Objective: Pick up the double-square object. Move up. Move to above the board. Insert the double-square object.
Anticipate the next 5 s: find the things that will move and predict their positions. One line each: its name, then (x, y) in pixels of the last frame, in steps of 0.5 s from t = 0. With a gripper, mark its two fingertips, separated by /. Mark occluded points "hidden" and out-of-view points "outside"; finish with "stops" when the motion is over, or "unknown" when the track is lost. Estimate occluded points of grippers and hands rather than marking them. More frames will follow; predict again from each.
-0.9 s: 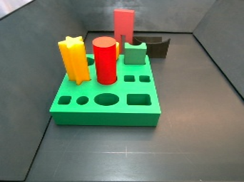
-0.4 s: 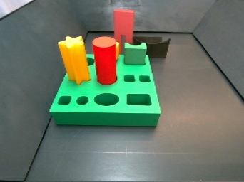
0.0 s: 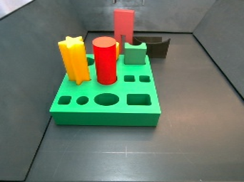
red double-square peg: (124, 32) (124, 32) (124, 32) (123, 31) (124, 31) (125, 33) (125, 22) (123, 9) (123, 1) (122, 0) (117, 0)
gripper: (142, 5)/(117, 4) (139, 11)/(115, 10) (138, 22)/(114, 20) (137, 26)/(114, 23) (130, 25)/(120, 24) (132, 26)/(121, 25) (132, 15)/(121, 14) (132, 2)/(120, 1) outside outside outside

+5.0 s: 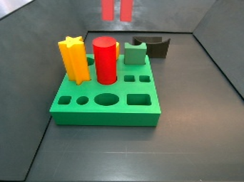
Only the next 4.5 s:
red double-square peg: (117, 0) (115, 0) (122, 0) (140, 0) (150, 17) (145, 39) (139, 48) (140, 48) (141, 56) (138, 65)
gripper: outside outside outside outside outside (158, 28)/(140, 28) (149, 39)/(132, 39) (150, 38)/(133, 39) (151, 46)/(134, 46) (147, 59)/(131, 59)

